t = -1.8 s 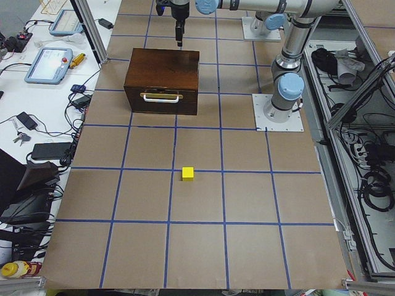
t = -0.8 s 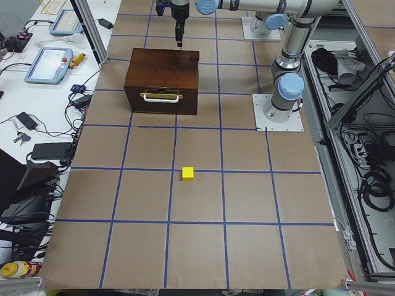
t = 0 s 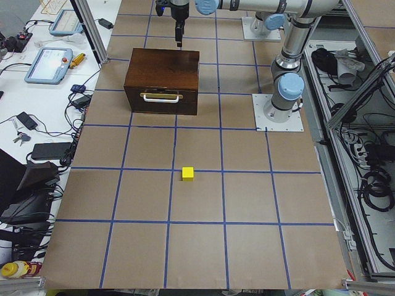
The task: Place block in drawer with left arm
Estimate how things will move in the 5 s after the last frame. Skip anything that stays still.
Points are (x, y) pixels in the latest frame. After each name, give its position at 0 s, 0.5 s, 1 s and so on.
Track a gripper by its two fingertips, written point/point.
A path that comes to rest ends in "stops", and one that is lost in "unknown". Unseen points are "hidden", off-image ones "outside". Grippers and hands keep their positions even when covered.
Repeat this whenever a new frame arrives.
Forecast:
robot's left gripper: (180, 48)/(182, 36) (180, 48)/(182, 36) (174, 60)/(177, 47) (162, 84)/(166, 70) (160, 104)/(163, 89) (161, 111)/(164, 94) (164, 116)/(165, 98) (166, 118)/(166, 100) stops

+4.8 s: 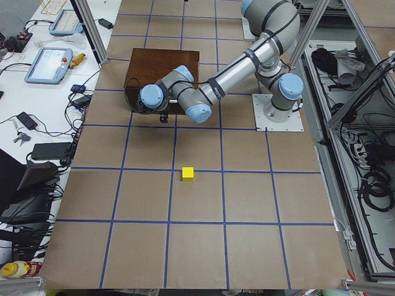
wooden drawer with white handle: (162, 94) (162, 95) (162, 96) (161, 98) (161, 101) (161, 103) (160, 106) stops
robot's left gripper: (167, 117)/(166, 100) (167, 119)/(166, 102) (166, 120)/(166, 103) (168, 126)/(168, 108) (171, 132)/(170, 114) (172, 136)/(171, 119) (174, 139)/(172, 121) (174, 140)/(172, 122) (173, 140)/(172, 121) (181, 151)/(181, 132) (184, 155)/(186, 137)

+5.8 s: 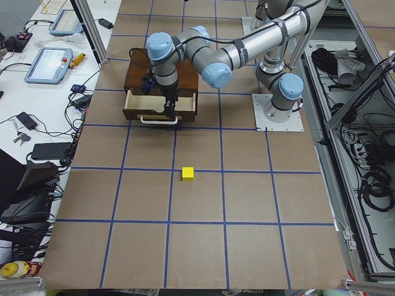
robot's left gripper: (173, 111)/(175, 95) (176, 74)/(178, 61) (183, 55)/(185, 43) (185, 52)/(186, 40) (183, 53)/(184, 41) (181, 60)/(185, 48) (183, 70)/(186, 56) (186, 86)/(192, 71) (193, 106)/(202, 90) (200, 129)/(212, 113) (196, 149)/(213, 138)

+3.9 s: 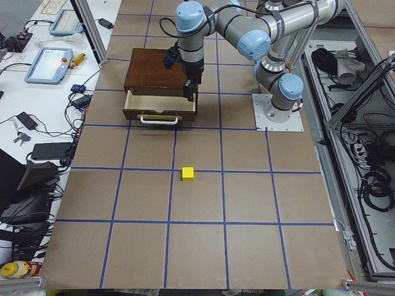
robot's left gripper: (191, 101)/(198, 85) (199, 122)/(211, 106) (198, 144)/(214, 131) (192, 160)/(211, 152) (185, 170)/(204, 166) (181, 173)/(200, 169) (179, 175)/(198, 172) stops

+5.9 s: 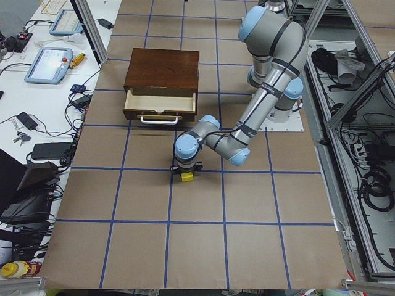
yellow block: (187, 175) (182, 162) (178, 150) (173, 138) (165, 119) (157, 100) (160, 102) stops
robot's left gripper: (181, 174)/(192, 173) (181, 174)/(192, 173) (177, 165)/(188, 164) (167, 138)/(179, 137) (155, 111)/(167, 112) (153, 100)/(164, 100) (157, 104)/(167, 104) (153, 99)/(169, 100) (159, 81)/(179, 80) (172, 66)/(190, 60) (172, 58)/(184, 48)

